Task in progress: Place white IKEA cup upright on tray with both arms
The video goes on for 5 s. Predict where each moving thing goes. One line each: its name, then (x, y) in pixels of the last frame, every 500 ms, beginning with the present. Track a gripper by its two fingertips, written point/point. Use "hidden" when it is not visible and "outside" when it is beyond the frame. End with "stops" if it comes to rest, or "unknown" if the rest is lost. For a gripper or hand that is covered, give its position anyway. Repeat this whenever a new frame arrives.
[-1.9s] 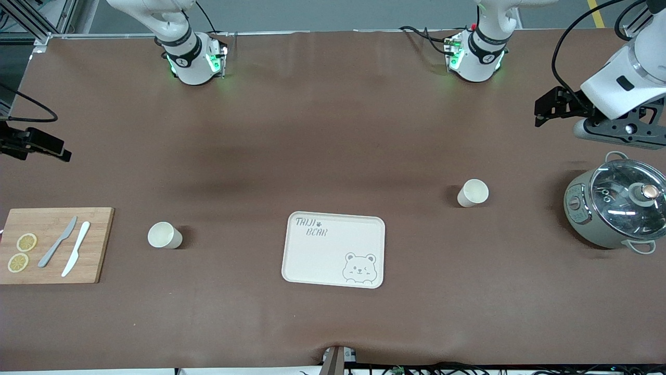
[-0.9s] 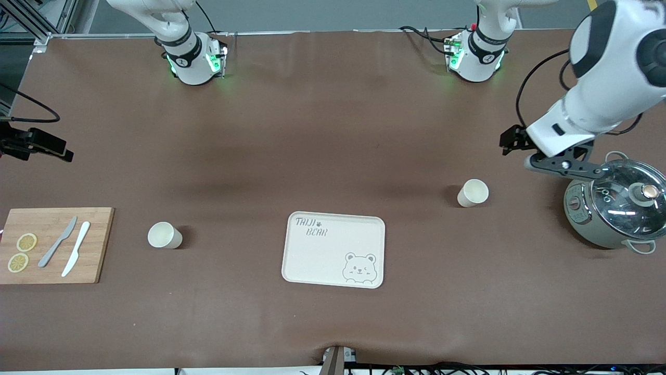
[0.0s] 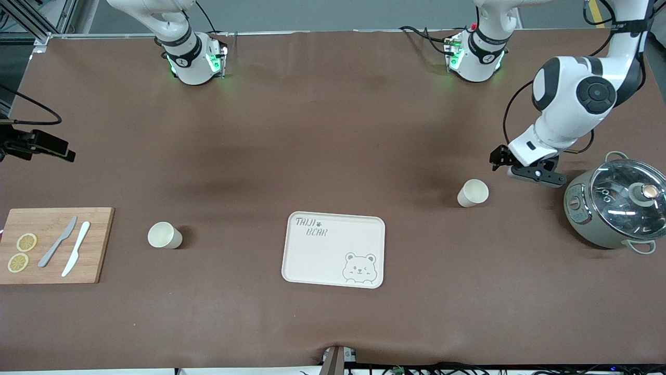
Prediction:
white cup: (472, 193) (472, 193) (472, 192) (472, 189) (476, 197) (439, 212) (377, 220) (351, 225) (355, 231) hidden hidden
robot's left gripper: (495, 169)/(526, 176) (482, 181)/(510, 188) (476, 188)/(503, 194) (479, 191)/(496, 196) (485, 198)/(488, 198) (457, 218)/(459, 218) (379, 222)/(382, 222) (355, 227)/(357, 227) (362, 234)/(364, 234) (369, 236)/(372, 236) (380, 231)/(382, 231)
robot's right gripper: (34, 156)/(73, 158) (35, 153)/(73, 155) (36, 153)/(74, 154) (45, 168)/(83, 170) (66, 204)/(101, 205) (94, 221)/(127, 221) (106, 231)/(138, 230) (118, 242)/(149, 239) (122, 244)/(153, 239) (126, 242)/(155, 237) (128, 241)/(158, 236)

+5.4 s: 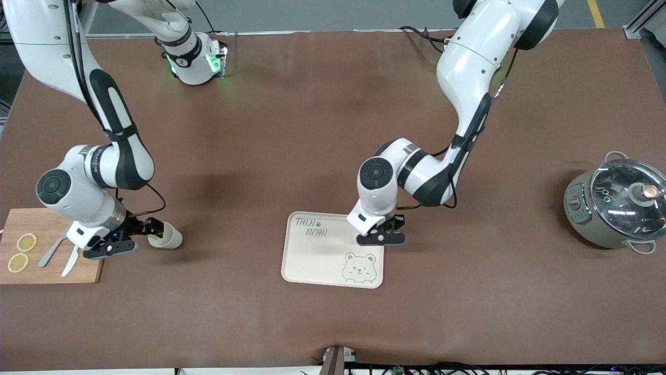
white cup: (164, 235) (164, 235) (164, 235) (164, 235) (164, 235) (164, 235) (163, 236) (161, 239) (183, 239) (226, 237) (266, 235)
robot's left gripper: (380, 230)/(382, 230) (378, 229)/(390, 228) (370, 227)/(398, 226) (371, 229)/(400, 228) (375, 233)/(404, 231) (384, 230)/(415, 227) (442, 237)/(478, 238) (516, 246)/(553, 253) (528, 201)/(569, 205) (535, 157)/(580, 160) (554, 141)/(601, 143)
robot's right gripper: (130, 241)/(160, 235) (134, 241)/(162, 235) (136, 241)/(164, 235) (139, 242)/(167, 236) (144, 242)/(165, 238) (152, 242)/(161, 239) (156, 242)/(157, 241) (147, 242)/(149, 242) (160, 245)/(162, 245) (208, 239)/(209, 239) (261, 232)/(262, 233)

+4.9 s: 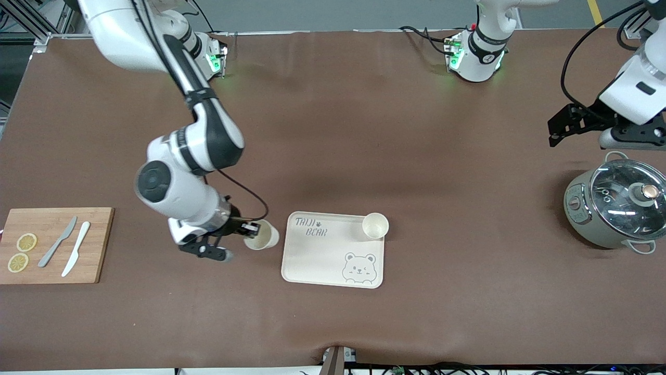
white cup: (261, 235) (287, 235) (309, 235) (316, 234) stops
robot's right gripper: (251, 234)/(253, 234) (287, 234)/(289, 234) (301, 234)/(302, 234) (307, 235)/(308, 236) (309, 235)/(310, 235) (309, 235)/(311, 236) (298, 232)/(318, 238) (293, 232)/(320, 240) (277, 219)/(306, 228) (202, 164)/(239, 174) (111, 120)/(153, 126)

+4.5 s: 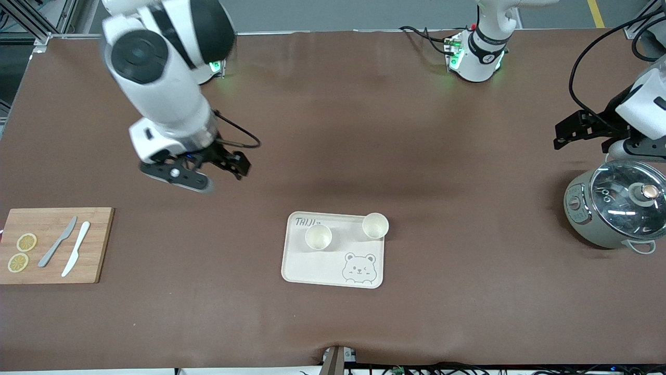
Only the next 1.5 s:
robot's right gripper: (203, 165)/(240, 175) (113, 120)/(155, 127) (15, 101)/(61, 107) outside/(42, 134)

